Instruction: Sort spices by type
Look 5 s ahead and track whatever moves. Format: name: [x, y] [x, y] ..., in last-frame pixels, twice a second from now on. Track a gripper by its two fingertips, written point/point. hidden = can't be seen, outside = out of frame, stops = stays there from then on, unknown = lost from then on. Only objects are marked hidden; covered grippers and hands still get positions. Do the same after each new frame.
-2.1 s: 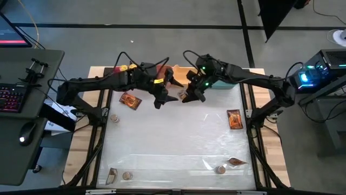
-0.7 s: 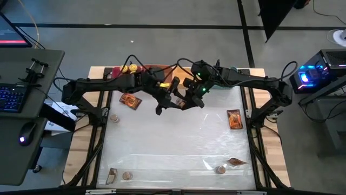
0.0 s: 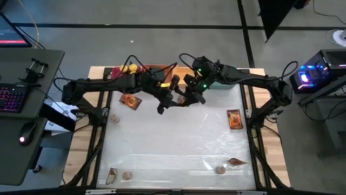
small glass spice jar with cork: [181, 100] [182, 97] [178, 96] [174, 94] [169, 90] [163, 72] [163, 58] [161, 58] [160, 57] [162, 60] [165, 63]
robot's left gripper: [186, 96]/[182, 104] [186, 92]/[182, 100] [188, 94]/[184, 102] [187, 93]/[184, 99] [166, 85]/[165, 91] [161, 70]/[161, 75] [162, 57]/[162, 62] [158, 53]/[158, 58] [159, 55]/[159, 61] [161, 58]/[161, 65] [162, 57]/[162, 64]
robot's right gripper: [182, 106]/[181, 103] [184, 103]/[182, 101] [185, 104]/[182, 101] [183, 101]/[181, 98] [186, 89]/[184, 87] [177, 82]/[176, 73] [174, 62]/[176, 52] [173, 62]/[175, 52] [171, 62]/[175, 51] [168, 69]/[169, 57] [170, 70]/[170, 58]

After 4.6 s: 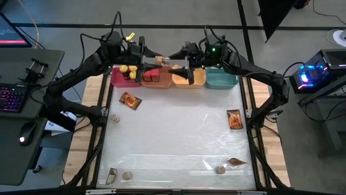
small glass spice jar with cork: [163, 61] [165, 64] [167, 64] [167, 63] [173, 63] [196, 68] [219, 73] [229, 75] stops
robot's left gripper: [162, 57]/[161, 64] [163, 58]/[162, 65] [167, 60]/[166, 67] [167, 59]/[166, 66] [165, 55]/[165, 66] [152, 61]/[152, 71] [158, 72]/[158, 79] [158, 69]/[158, 76] [158, 69]/[158, 75] [158, 69]/[158, 76] [154, 63]/[155, 70]
robot's right gripper: [169, 71]/[168, 59] [170, 70]/[170, 57] [169, 71]/[169, 58] [168, 70]/[168, 62] [170, 66]/[170, 60] [192, 60]/[195, 56] [224, 77]/[229, 76] [225, 77]/[230, 77] [226, 76]/[231, 77] [224, 76]/[232, 76] [225, 71]/[232, 71]

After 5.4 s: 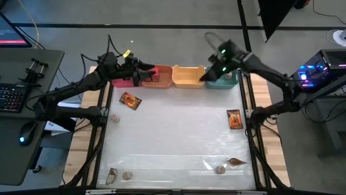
small glass spice jar with cork: [220, 170] [220, 170] [220, 170] hidden hidden hidden hidden hidden hidden [230, 78] [230, 78]
robot's left gripper: [155, 67]/[156, 72] [158, 80]/[158, 87] [159, 89]/[157, 97] [159, 86]/[159, 93] [159, 84]/[159, 91] [159, 84]/[159, 91] [159, 83]/[159, 90] [158, 86]/[158, 94] [156, 81]/[158, 88] [152, 66]/[156, 73] [151, 63]/[154, 69]
robot's right gripper: [199, 81]/[201, 79] [206, 145]/[210, 139] [216, 171]/[223, 164] [220, 172]/[223, 163] [221, 174]/[224, 165] [220, 175]/[223, 166] [215, 170]/[216, 162] [202, 95]/[206, 90] [222, 80]/[227, 77] [225, 79]/[231, 78] [227, 80]/[233, 80]

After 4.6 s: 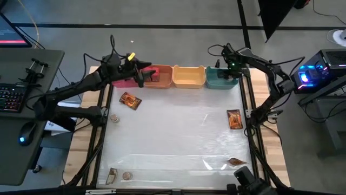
robot's left gripper: [152, 64]/[156, 71] [151, 63]/[154, 69] [151, 64]/[154, 70] [151, 64]/[154, 70] [151, 68]/[154, 74] [151, 68]/[154, 74] [151, 68]/[154, 74] [151, 68]/[154, 74] [150, 71]/[151, 78] [126, 98]/[132, 102] [114, 111]/[114, 112]
robot's right gripper: [227, 80]/[232, 79] [227, 80]/[233, 80] [226, 81]/[232, 81] [227, 79]/[233, 79] [227, 79]/[233, 79] [228, 80]/[234, 79] [228, 80]/[234, 79] [227, 80]/[235, 79] [224, 69]/[232, 70] [205, 54]/[213, 55] [196, 60]/[197, 60]

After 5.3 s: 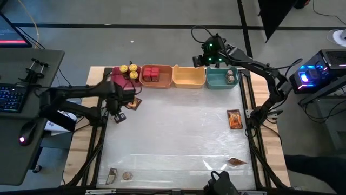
small glass spice jar with cork: [115, 118] hidden hidden hidden hidden [182, 103] [182, 103] hidden hidden hidden hidden
robot's left gripper: [114, 114]/[114, 114] [114, 117]/[114, 117] [113, 117]/[113, 117] [134, 112]/[134, 112] [175, 105]/[175, 105] [176, 90]/[176, 90] [146, 68]/[146, 68] [140, 69]/[140, 69] stops
robot's right gripper: [195, 62]/[195, 62] [195, 62]/[195, 62] [195, 62]/[195, 62] [193, 61]/[193, 61] [194, 58]/[194, 58] [194, 50]/[194, 50] [178, 86]/[180, 82] [181, 111]/[181, 99] [180, 109]/[182, 98] [181, 107]/[182, 102] [199, 77]/[202, 73]

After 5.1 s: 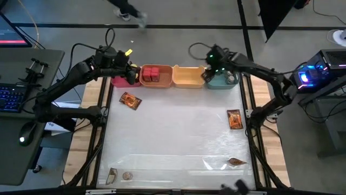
robot's left gripper: [140, 70]/[140, 70] [140, 70]/[140, 70] [140, 70]/[140, 70] [140, 70]/[140, 70] [139, 78]/[139, 78] [118, 131]/[118, 131] [126, 170]/[126, 170] [130, 180]/[130, 180] [126, 181]/[126, 181] [126, 176]/[126, 176] [126, 175]/[126, 175]
robot's right gripper: [207, 74]/[211, 71] [220, 72]/[225, 72] [219, 74]/[225, 74] [218, 72]/[225, 72] [208, 59]/[215, 58] [189, 74]/[190, 74] stops

